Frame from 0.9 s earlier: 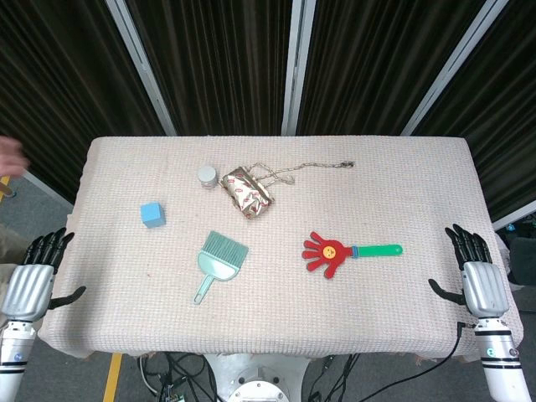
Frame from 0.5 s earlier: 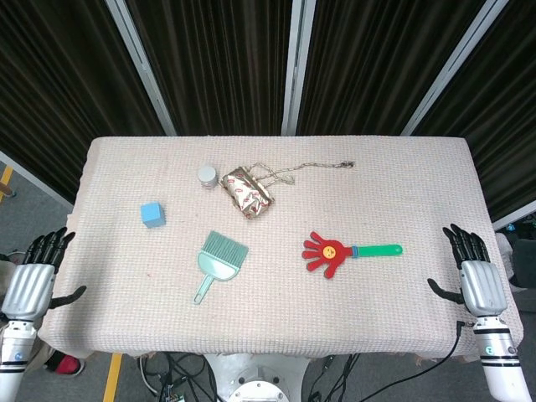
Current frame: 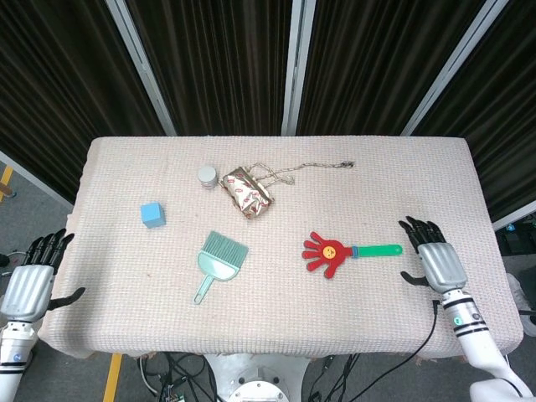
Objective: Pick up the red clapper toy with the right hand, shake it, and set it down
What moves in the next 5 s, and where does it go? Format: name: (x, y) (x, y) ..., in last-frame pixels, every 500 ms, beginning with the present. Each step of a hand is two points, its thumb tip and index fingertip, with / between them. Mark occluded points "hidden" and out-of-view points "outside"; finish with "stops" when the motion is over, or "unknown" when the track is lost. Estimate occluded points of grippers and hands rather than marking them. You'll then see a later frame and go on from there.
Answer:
red hand-shaped clapper toy with green handle: (345, 253) (345, 253) (345, 253) (344, 255) (344, 253) (349, 242) (352, 228) (349, 227) (350, 232) (360, 220) (366, 209)
right robot hand: (401, 273)/(399, 222) (367, 268)/(359, 230) (350, 265)/(342, 241) (348, 263)/(343, 245) (348, 258)/(343, 245) (351, 248)/(349, 235) (357, 239)/(360, 225) (356, 239)/(358, 224) (354, 241)/(354, 227) (363, 235)/(364, 216) (372, 232)/(374, 206)

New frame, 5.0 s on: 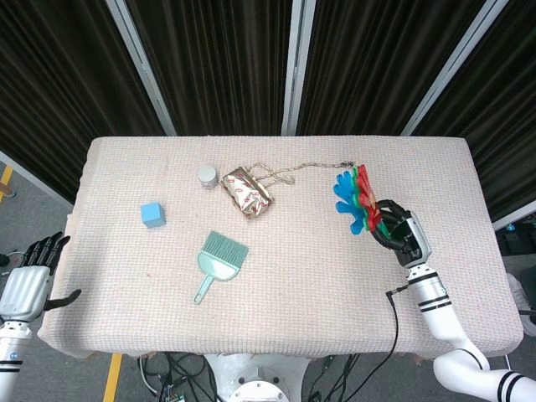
red hand-shaped clapper toy with green handle: (366, 209) (358, 239) (358, 229) (380, 208) (376, 219) (361, 226) (380, 206) (375, 218) (361, 233) (350, 240) (344, 250)
right robot hand: (372, 232)/(374, 206) (360, 245)/(358, 231) (360, 236)/(359, 222) (382, 224)/(386, 203) (378, 231)/(379, 213) (366, 235)/(366, 219) (383, 224)/(387, 204) (378, 232)/(380, 214) (363, 240)/(364, 226) (352, 246)/(353, 233) (353, 263)/(352, 218)

